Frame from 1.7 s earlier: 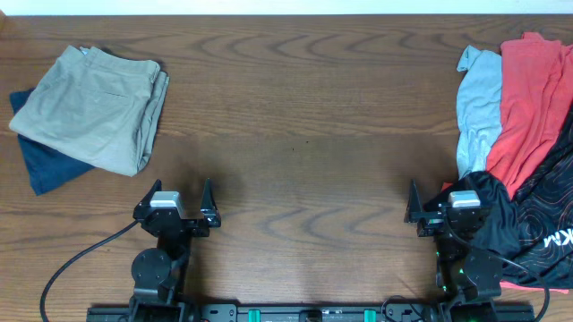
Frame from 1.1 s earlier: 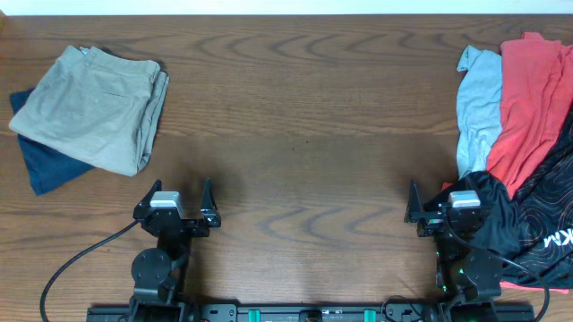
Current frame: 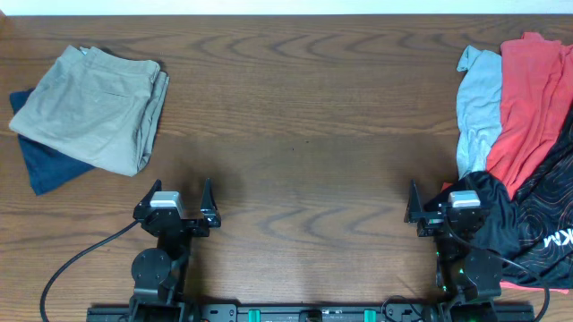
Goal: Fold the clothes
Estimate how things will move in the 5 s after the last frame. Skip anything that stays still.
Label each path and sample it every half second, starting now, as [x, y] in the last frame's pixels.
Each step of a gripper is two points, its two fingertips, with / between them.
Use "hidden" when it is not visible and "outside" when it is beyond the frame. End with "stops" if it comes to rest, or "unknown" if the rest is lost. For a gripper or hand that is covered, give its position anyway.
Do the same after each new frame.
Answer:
robot's left gripper: [164, 181]/[211, 182] [164, 181]/[211, 182] [164, 181]/[211, 182] [164, 181]/[211, 182] [164, 181]/[211, 182] [164, 181]/[211, 182] [167, 181]/[213, 183] [172, 170]/[217, 172] [185, 152]/[228, 154] stops
robot's right gripper: [414, 181]/[464, 177] [414, 181]/[464, 177] [414, 181]/[464, 177] [414, 181]/[464, 177] [414, 181]/[464, 177] [414, 181]/[464, 177] [418, 180]/[468, 178] [432, 184]/[481, 191] [432, 171]/[482, 180] [478, 169]/[516, 199] [497, 181]/[517, 214]

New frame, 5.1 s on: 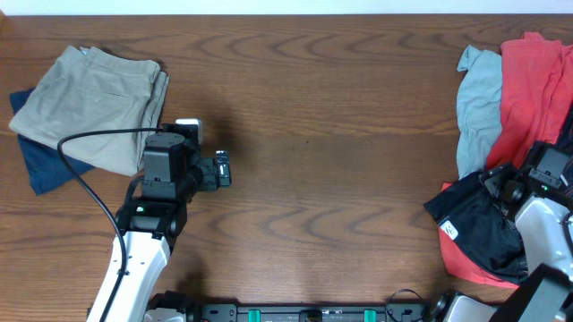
black printed jersey: [521, 218] [521, 218] [527, 201] [498, 158] [456, 130] [443, 132] [439, 137] [439, 137] [435, 135] [349, 95] [347, 95]
red shirt: [517, 161] [517, 161] [515, 163] [511, 166] [507, 169] stops
light blue shirt: [483, 116] [483, 116] [483, 116] [488, 121] [500, 138] stops
robot's left gripper: [185, 154]/[228, 156] [185, 154]/[228, 156] [185, 154]/[228, 156] [185, 154]/[228, 156] [185, 154]/[228, 156] [188, 148]/[231, 150] [233, 154]/[269, 155] [289, 168]/[316, 171] [275, 118]/[275, 118] [142, 64]/[176, 46] [232, 103]/[269, 95]
robot's right gripper: [495, 178]/[515, 210] [496, 188]/[498, 191] [501, 173]/[501, 173] [449, 107]/[449, 107] [320, 88]/[325, 86] [349, 93]/[388, 93] [413, 113]/[452, 128] [414, 117]/[452, 132] stops

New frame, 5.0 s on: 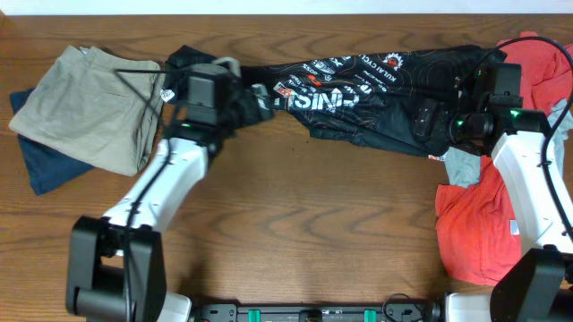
black printed jersey: [347, 95] [347, 95] [347, 95] [345, 96] [343, 97] [343, 98] [344, 98] [302, 106] [284, 110] stops
robot's left gripper: [232, 103]/[269, 95] [300, 132]/[333, 130] [317, 135]/[336, 134] [312, 136]/[313, 136] [272, 124]/[280, 121] [299, 142]/[325, 137] [314, 137]/[315, 137] [219, 116]/[220, 116] [175, 152]/[204, 128] [207, 171]/[240, 154] [237, 156]/[251, 151]

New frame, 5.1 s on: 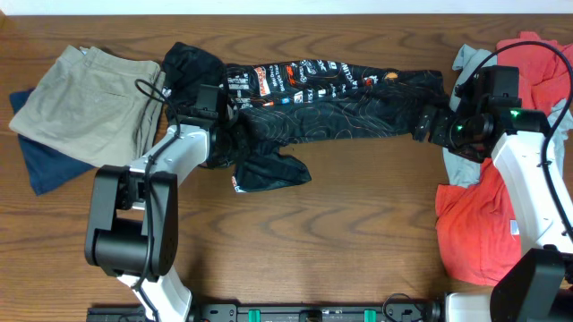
black printed jersey: [283, 111] [280, 114] [267, 127] [267, 127] [267, 127] [267, 127] [277, 113] [294, 88] [305, 78] [312, 77] [307, 66]
robot's left gripper: [241, 156]/[248, 154] [228, 173]/[229, 173] [170, 177]/[171, 176] [173, 177]/[174, 176] [173, 177]/[174, 176] [173, 177]/[174, 176] [173, 183]/[174, 182] [125, 73]/[126, 72] outside outside outside
robot's right gripper: [414, 128]/[453, 143] [414, 128]/[453, 143] [416, 129]/[456, 145] [389, 163]/[424, 177] [380, 154]/[408, 163] [391, 156]/[395, 157] [400, 161]/[400, 161] [472, 53]/[472, 53] outside outside outside

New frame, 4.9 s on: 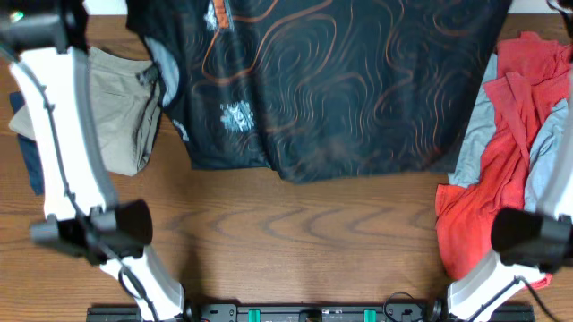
black printed jersey: [318, 76] [266, 28] [300, 27] [312, 98] [311, 104] [311, 100] [311, 94] [311, 88] [310, 99] [307, 123] [306, 132]
robot's left gripper: outside outside [158, 27]/[159, 26] [188, 147]/[189, 146] [184, 173]/[185, 173] [183, 99]/[184, 98] [174, 107]/[206, 92] [171, 135]/[203, 120] [187, 137]/[188, 137] [165, 186]/[166, 186] [160, 174]/[172, 167]
robot's right gripper: outside outside [512, 27]/[512, 27] [469, 138]/[469, 138] [459, 168]/[459, 168] [450, 105]/[450, 105] [442, 94]/[463, 104] [437, 123]/[456, 132] [446, 140]/[446, 140] [456, 175]/[456, 175] [449, 177]/[458, 181]

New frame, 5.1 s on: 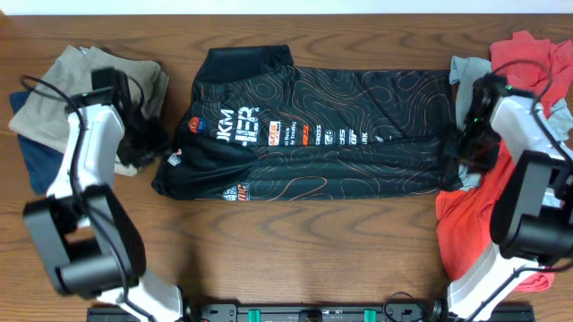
red shirt: [506, 171] [506, 171] [506, 171] [507, 172] [511, 177] [517, 189] [520, 200] stops
light blue shirt: [501, 138] [501, 138] [501, 138] [503, 139] [511, 144] [522, 155] [529, 168] [530, 174] stops
robot's left gripper: [157, 159]/[171, 152] [160, 101]/[189, 92] [161, 95]/[190, 86] [169, 98]/[198, 90] [169, 98]/[198, 90] [169, 96]/[198, 88] [167, 80]/[196, 73] [171, 82]/[200, 75] [178, 115]/[206, 107] [186, 144]/[212, 136] [188, 165]/[208, 159]
robot's right gripper: [445, 165]/[467, 173] [445, 88]/[475, 101] [465, 78]/[465, 78] [457, 94]/[457, 94] [487, 109]/[487, 109] [534, 130]/[538, 133] [455, 92]/[480, 104] [435, 75]/[466, 86] [431, 90]/[459, 100] [438, 106]/[468, 115] [438, 129]/[467, 138]

